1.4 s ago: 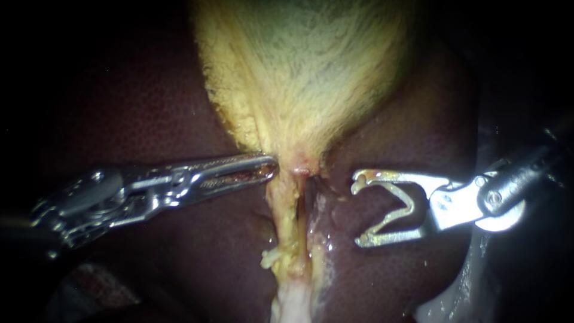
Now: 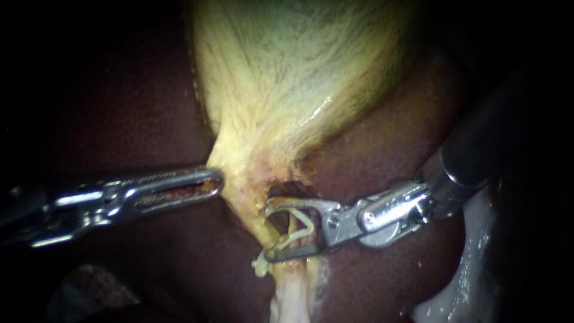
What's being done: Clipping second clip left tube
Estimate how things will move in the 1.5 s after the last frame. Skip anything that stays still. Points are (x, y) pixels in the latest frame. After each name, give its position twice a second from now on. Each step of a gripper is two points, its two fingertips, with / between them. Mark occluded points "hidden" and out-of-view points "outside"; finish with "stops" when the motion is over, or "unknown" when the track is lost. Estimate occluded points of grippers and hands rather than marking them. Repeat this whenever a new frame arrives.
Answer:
white surgical clip: (290, 228) (272, 259) (257, 265) (259, 263)
left gripper: (221, 174)/(221, 188) (225, 169)/(224, 183) (232, 167)/(231, 182) (234, 168)/(233, 183)
right gripper: (267, 204)/(267, 257) (248, 240)/(251, 286) (234, 250)/(237, 285) (236, 257)/(237, 269)

